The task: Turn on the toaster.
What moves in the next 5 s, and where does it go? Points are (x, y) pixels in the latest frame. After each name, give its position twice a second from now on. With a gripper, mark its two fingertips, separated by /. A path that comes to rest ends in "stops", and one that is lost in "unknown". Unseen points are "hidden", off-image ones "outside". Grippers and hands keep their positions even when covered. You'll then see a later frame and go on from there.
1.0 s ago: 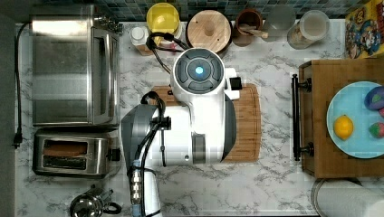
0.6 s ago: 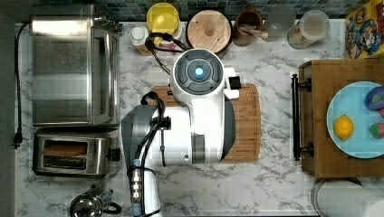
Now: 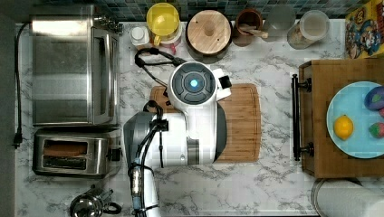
gripper: (189, 105)/(184, 102) (167, 118)/(162, 117) (138, 134)/(132, 134) (125, 144)/(119, 145) (117, 157)/(111, 158) (115, 162)/(110, 162) (115, 164)/(110, 164) (116, 163)/(111, 162) (123, 161)/(118, 161) (126, 162)/(121, 161) (138, 165)/(134, 164)

